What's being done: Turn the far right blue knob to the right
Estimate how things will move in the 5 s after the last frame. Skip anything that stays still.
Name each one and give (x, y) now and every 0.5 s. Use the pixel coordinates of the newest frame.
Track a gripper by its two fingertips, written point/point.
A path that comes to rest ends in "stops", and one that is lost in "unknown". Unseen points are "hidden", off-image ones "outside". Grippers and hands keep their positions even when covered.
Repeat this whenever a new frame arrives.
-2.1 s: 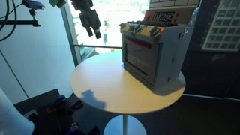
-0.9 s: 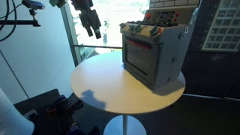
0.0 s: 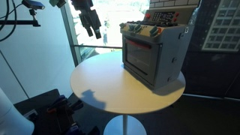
gripper: (99, 39)/(92, 37) (99, 39)/(92, 37) (105, 35)/(97, 33) (119, 26)/(110, 25) (137, 21)/(127, 20) (144, 20)/(133, 19) (145, 22)/(134, 20) (153, 24)/(142, 22) (157, 29)/(147, 26) (157, 31)/(150, 28) (155, 30)/(154, 29)

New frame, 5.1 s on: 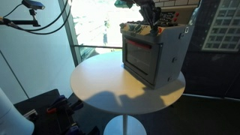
gripper: (156, 30)/(154, 29) (155, 30)/(154, 29) (155, 30)/(154, 29) (155, 31)/(154, 29) (154, 31)/(154, 30) (153, 32)/(154, 30) (149, 38)/(153, 28) (145, 36)/(148, 23) (136, 32)/(135, 22) (123, 32)/(120, 25) (109, 31)/(104, 26)

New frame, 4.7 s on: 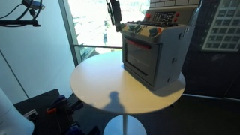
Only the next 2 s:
gripper: (118, 32)/(114, 26) (104, 30)/(100, 26) (98, 26)/(93, 23) stops

